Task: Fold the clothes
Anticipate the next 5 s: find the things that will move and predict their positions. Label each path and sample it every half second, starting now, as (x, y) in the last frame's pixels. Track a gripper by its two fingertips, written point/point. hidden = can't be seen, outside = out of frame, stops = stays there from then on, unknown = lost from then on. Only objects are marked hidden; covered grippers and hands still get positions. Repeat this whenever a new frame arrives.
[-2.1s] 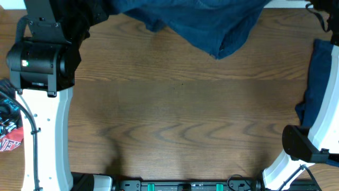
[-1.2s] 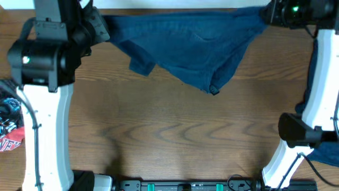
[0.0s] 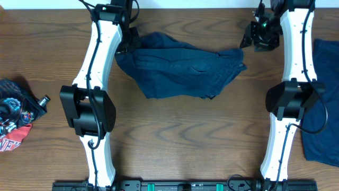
dark blue shorts: (177, 67) (177, 67) (177, 67) (177, 67) (177, 67) (177, 67) (177, 67) (176, 67) (175, 67) (181, 63) (189, 49)
robot's left gripper: (129, 46)/(129, 46) (128, 46)/(129, 46) (127, 45)/(128, 45) (127, 47)/(128, 47) (127, 47)/(128, 47) (127, 47)/(128, 47) (127, 48)/(128, 47) (127, 48)/(128, 48) (127, 48)/(128, 48) (127, 46)/(127, 46) (115, 21)/(116, 21)
robot's right gripper: (240, 47)/(254, 51) (214, 62)/(226, 62) (229, 67)/(253, 67) (217, 87)/(234, 88) (216, 67)/(234, 69) (218, 74)/(235, 75) (221, 63)/(239, 66) (213, 75)/(229, 78) (220, 76)/(220, 76) (229, 63)/(229, 63) (255, 26)/(255, 26)

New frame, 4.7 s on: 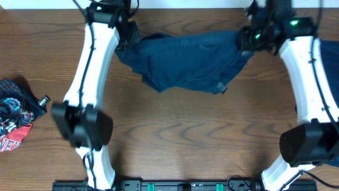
dark blue shorts: (188, 59) (191, 41) (200, 40) (194, 56) (199, 57) (201, 53) (201, 49) (204, 50) (209, 58) (215, 67) (218, 74)
robot's left gripper: (125, 38)/(126, 37) (105, 18)/(106, 17) (84, 18)/(85, 18) (48, 27)/(49, 26) (104, 3)/(105, 3) (133, 25)/(133, 25) (131, 13)/(132, 13) (89, 14)/(90, 14) (52, 59)/(53, 59) (118, 1)/(118, 1) (148, 35)/(148, 35)
robot's right gripper: (241, 40)/(241, 40) (258, 20)/(258, 20) outside (293, 8)/(293, 8) (269, 15)/(269, 15) (255, 32)/(255, 32) (258, 28)/(258, 28) (295, 13)/(295, 13) (326, 57)/(326, 57) (291, 31)/(291, 31) (263, 44)/(263, 44)

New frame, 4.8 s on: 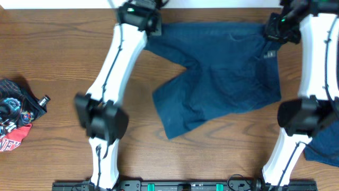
dark blue shorts: (218, 72) (217, 76) (216, 81) (224, 85) (227, 90) (224, 93) (221, 98) (220, 100) (219, 103) (220, 105) (221, 105)
robot's left gripper: (144, 22)/(144, 23) (149, 34)/(150, 35) (150, 36)/(151, 36) (161, 51)/(162, 51) (170, 68)/(170, 68) (172, 88)/(173, 88) (172, 102)/(173, 103) (171, 112)/(171, 112) (168, 120)/(168, 120) stops
robot's right gripper: (269, 39)/(269, 39) (266, 45)/(266, 45) (269, 50)/(269, 50) (284, 55)/(284, 55) (285, 57)/(285, 57) (279, 71)/(279, 71) (277, 93)/(277, 93) (267, 117)/(267, 117) (273, 115)/(273, 115) (279, 115)/(279, 115) (275, 101)/(283, 107)

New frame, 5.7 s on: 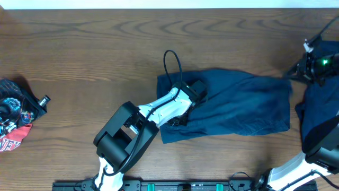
dark blue shorts: (221, 105) (221, 105) (222, 105) (224, 105) (226, 105) (226, 105) (227, 104) (216, 102) (196, 99) stops
robot's left gripper: (170, 120)/(170, 120) (166, 121)/(168, 121) (159, 115)/(179, 120) (163, 76)/(190, 74) (167, 73)/(193, 69) (162, 92)/(184, 89) (171, 93)/(181, 91) (166, 90)/(167, 90) (133, 92)/(144, 86) (124, 86)/(140, 78) (137, 90)/(158, 86)
robot's right gripper: (284, 75)/(284, 75) (279, 78)/(279, 78) (257, 100)/(257, 100) (251, 108)/(253, 109) (266, 71)/(274, 74) (273, 68)/(283, 71) (274, 68)/(283, 70) (274, 68)/(282, 70) (264, 59)/(289, 67) (253, 63)/(275, 72) (267, 72)/(286, 85)

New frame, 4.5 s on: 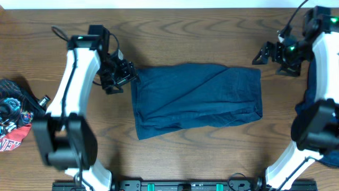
dark blue shorts: (195, 99) (195, 99) (195, 99) (195, 99) (195, 99) (194, 99) (190, 99) (186, 100) (216, 93) (225, 92) (215, 97)
robot's left gripper: (124, 86)/(140, 78) (137, 90)/(158, 86) (147, 91)/(169, 89) (146, 93)/(169, 91) (147, 93)/(169, 91) (147, 93)/(170, 91) (147, 92)/(170, 89) (148, 92)/(170, 89) (149, 88)/(171, 86) (129, 79)/(150, 72) (118, 77)/(136, 66)
robot's right gripper: (253, 63)/(275, 72) (267, 72)/(286, 85) (253, 88)/(265, 100) (264, 87)/(273, 101) (252, 81)/(256, 95) (249, 78)/(252, 90) (234, 78)/(237, 85) (233, 86)/(233, 86) (265, 78)/(265, 78) (258, 65)/(258, 65) (231, 70)/(231, 70)

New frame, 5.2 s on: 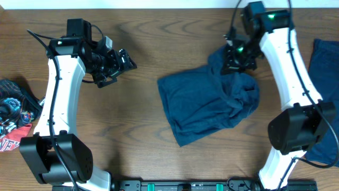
dark blue shorts: (210, 99) (200, 103) (211, 99) (240, 94) (244, 90) (227, 96) (219, 101) (231, 99) (242, 97) (251, 94) (255, 91)
robot's right gripper: (222, 73)/(222, 73) (203, 78)/(203, 78) (245, 68)/(245, 68) (287, 69)/(287, 69) (278, 58)/(278, 58) (256, 66)/(256, 66) (240, 70)/(240, 70) (216, 73)/(216, 73) (240, 73)/(240, 73) (320, 88)/(320, 88) (273, 72)/(273, 72)

